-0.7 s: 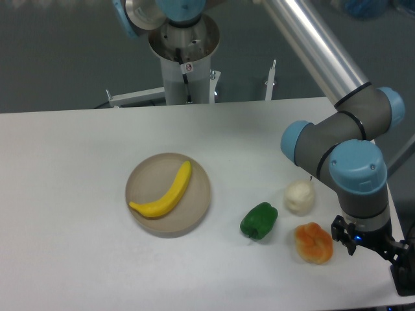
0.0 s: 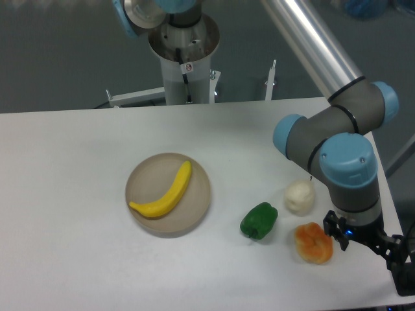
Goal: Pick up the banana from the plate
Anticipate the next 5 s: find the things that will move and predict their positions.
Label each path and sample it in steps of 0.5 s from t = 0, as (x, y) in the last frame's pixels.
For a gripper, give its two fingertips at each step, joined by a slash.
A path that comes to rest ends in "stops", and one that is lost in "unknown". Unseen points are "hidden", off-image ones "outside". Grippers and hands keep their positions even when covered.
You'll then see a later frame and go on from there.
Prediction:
yellow banana: (167, 196) (167, 196) (167, 196) (167, 196) (167, 196) (167, 196) (167, 196) (166, 196) (175, 196) (210, 193) (259, 185)
gripper: (392, 268)/(348, 249) (375, 243)/(333, 226) (309, 215)/(270, 203) (239, 194)/(206, 180) (202, 191)/(171, 178) (192, 195)/(163, 182) (190, 197)/(162, 183) (181, 195)/(170, 190) (184, 196)/(173, 190) (225, 195)/(213, 190) (278, 181)/(265, 176)

